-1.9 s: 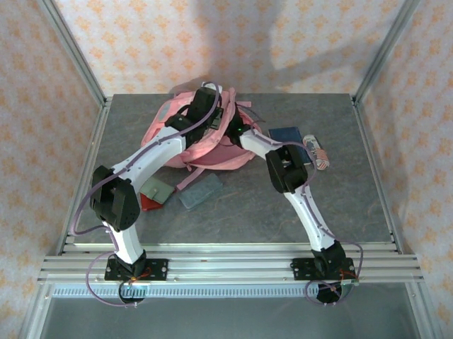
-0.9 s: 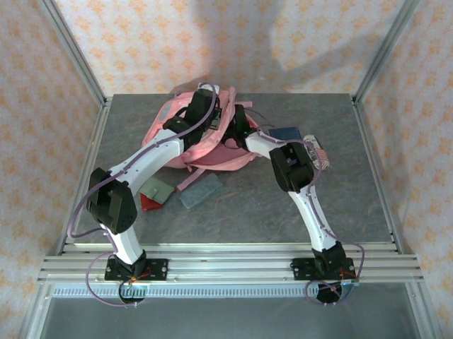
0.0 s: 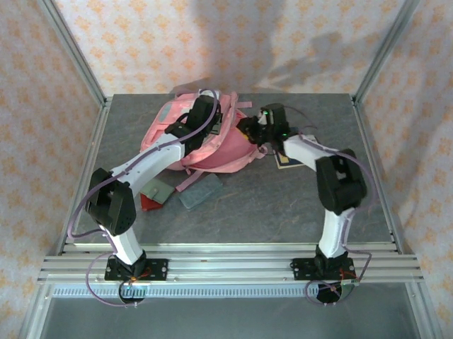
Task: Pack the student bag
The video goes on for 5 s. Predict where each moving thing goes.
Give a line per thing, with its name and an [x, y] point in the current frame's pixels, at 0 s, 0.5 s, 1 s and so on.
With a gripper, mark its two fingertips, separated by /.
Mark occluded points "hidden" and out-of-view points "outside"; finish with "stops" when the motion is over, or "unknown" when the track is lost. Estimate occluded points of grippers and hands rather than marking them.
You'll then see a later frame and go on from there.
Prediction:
dark blue book with yellow label: [290, 147] [288, 148] [288, 148] [275, 179] [274, 182] [273, 186] [270, 186] [266, 183] [263, 182] [264, 183] [258, 181]
robot's left gripper: [208, 113]/[208, 113] [210, 116]/[219, 117] [205, 134]/[219, 134] [220, 168]/[233, 168] [240, 183]/[252, 183] [253, 186]/[259, 187] [254, 187]/[257, 187] [250, 184]/[253, 184] [247, 184]/[249, 184] [251, 185]/[254, 185] [235, 170]/[249, 171]
robot's right gripper: [236, 127]/[240, 132] [280, 140]/[286, 145] [281, 156]/[287, 160] [267, 190]/[272, 194] [290, 166]/[300, 176] [291, 179]/[301, 189] [281, 181]/[288, 188] [279, 177]/[283, 183] [277, 180]/[279, 184] [266, 183]/[267, 185] [267, 169]/[268, 170]

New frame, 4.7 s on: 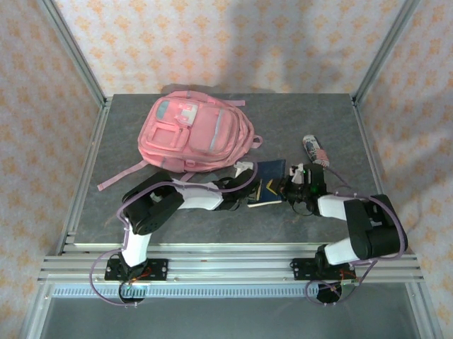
dark blue book with yellow label: [266, 183] [253, 180] [241, 177] [232, 176] [230, 173] [225, 152] [227, 140] [231, 129] [240, 133] [280, 139] [289, 148]
robot's left gripper: [248, 185]/[254, 186] [212, 140]/[232, 141] [202, 119]/[213, 122] [212, 140]/[217, 144] [223, 156]/[223, 157] [214, 145]/[214, 145] [194, 128]/[195, 127] [207, 134]/[207, 134] [208, 143]/[207, 137] [219, 131]/[231, 127] [219, 135]/[233, 136]
robot's right gripper: [267, 186]/[268, 187] [263, 167]/[264, 168] [244, 176]/[244, 176] [237, 181]/[237, 181] [236, 183]/[236, 183] [261, 146]/[268, 148] [255, 161]/[261, 165] [242, 144]/[245, 144] [240, 140]/[240, 140] [286, 144]/[287, 145] [290, 152]/[292, 153]

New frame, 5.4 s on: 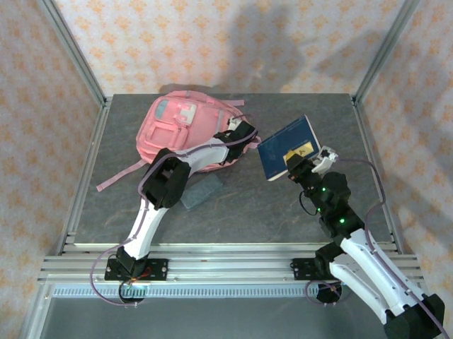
pink backpack: [194, 132] [195, 132] [221, 138] [221, 139] [221, 140] [220, 140] [219, 139] [216, 135] stops
dark blue book with yellow label: [289, 148] [285, 150] [260, 136] hidden hidden hidden hidden hidden hidden hidden hidden
robot's left gripper: [222, 140]/[222, 140] [221, 128]/[221, 128] [211, 106]/[212, 106] [213, 108]/[213, 108] [214, 109]/[214, 110] [214, 110]/[214, 110] [215, 111]/[215, 111] [220, 109]/[220, 109] [233, 118]/[242, 118] [185, 141]/[200, 136] [178, 168]/[189, 159]
robot's right gripper: [290, 152]/[292, 153] [287, 152]/[288, 153] [265, 135]/[265, 136] [220, 129]/[220, 130] [209, 124]/[221, 139] [225, 134]/[227, 136] [213, 131]/[215, 134] [239, 143]/[246, 149] [249, 157]/[262, 167] [237, 162]/[248, 169] [234, 165]/[244, 171]

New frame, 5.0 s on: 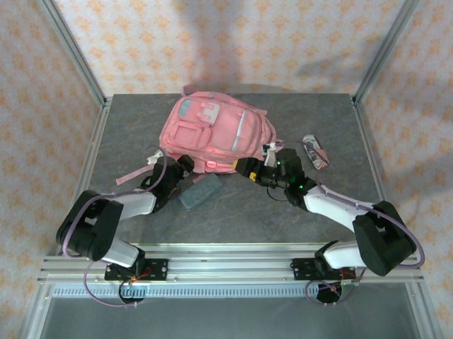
pink backpack: [217, 133] [218, 132] [221, 130] [223, 131] [223, 131] [224, 132] [226, 135] [231, 134] [231, 136] stops
robot's left gripper: [178, 168]/[189, 159] [190, 157]/[190, 157] [192, 145]/[192, 145] [193, 143]/[193, 143] [193, 141]/[193, 141] [192, 145]/[192, 145] [191, 147]/[191, 147] [186, 131]/[194, 125] [196, 165]/[205, 159] [214, 165]/[214, 165] [208, 159]/[208, 159]
robot's right gripper: [234, 165]/[244, 171] [235, 166]/[245, 171] [223, 182]/[232, 181] [211, 171]/[222, 167] [211, 154]/[213, 154] [228, 165]/[228, 165] [257, 176]/[257, 176] [228, 185]/[228, 185] [223, 187]/[223, 187] [222, 186]/[222, 186] [246, 180]/[246, 180]

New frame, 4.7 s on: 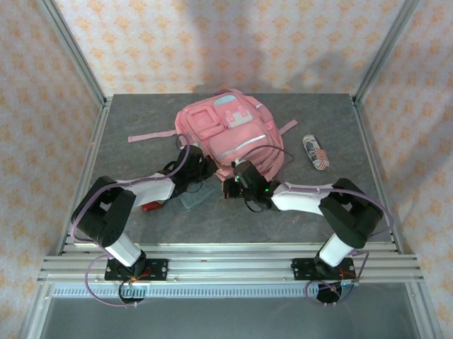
pink backpack: [231, 136] [234, 141] [237, 146] [233, 144] [226, 137] [223, 135] [228, 136] [242, 136] [256, 132] [253, 133] [252, 133]
translucent gray-blue pencil case: [200, 191] [200, 191] [200, 191] [196, 192] [189, 192] stops
flag-print glasses case: [316, 153] [316, 153] [316, 153] [316, 153] [316, 153] [316, 153] [316, 153] [318, 156] [326, 165] stops
robot's left gripper: [214, 164]/[214, 164] [203, 152]/[203, 152] [219, 130]/[219, 130] [202, 142]/[210, 138] [189, 177]/[200, 169] [195, 170]/[201, 163] [201, 164]/[201, 164] [212, 153]/[212, 152] [197, 125]/[206, 120] [205, 163]/[216, 157] [217, 158]/[217, 158]
robot's right gripper: [225, 185]/[225, 185] [269, 180]/[269, 180] [253, 189]/[253, 189] [228, 179]/[228, 179] [207, 173]/[208, 173] [201, 179]/[201, 179] [227, 175]/[228, 175] [261, 174]/[261, 174] [232, 171]/[232, 171] [222, 169]/[222, 169] [222, 173]/[222, 173]

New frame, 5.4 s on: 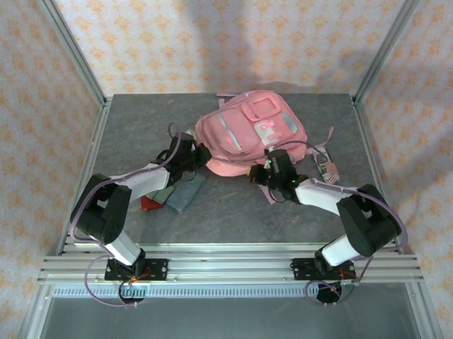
pink backpack: [251, 131] [252, 131] [252, 136] [248, 140] [248, 143] [245, 140] [241, 136] [243, 136] [245, 136] [247, 136] [248, 138]
robot's left gripper: [209, 153]/[209, 153] [209, 152]/[209, 152] [198, 129]/[198, 129] [181, 139]/[194, 132] [205, 157]/[219, 154] [218, 167]/[232, 165] [221, 163]/[234, 161] [223, 153]/[237, 152] [232, 155]/[247, 155] [237, 155]/[237, 155] [215, 155]/[218, 155]
robot's right gripper: [251, 171]/[251, 171] [273, 169]/[273, 169] [244, 175]/[244, 175] [231, 166]/[243, 169] [279, 149]/[290, 158] [281, 150]/[288, 157] [282, 149]/[282, 149] [282, 124]/[282, 124] [280, 126]/[280, 126] [281, 129]/[281, 129] [280, 131]/[280, 131]

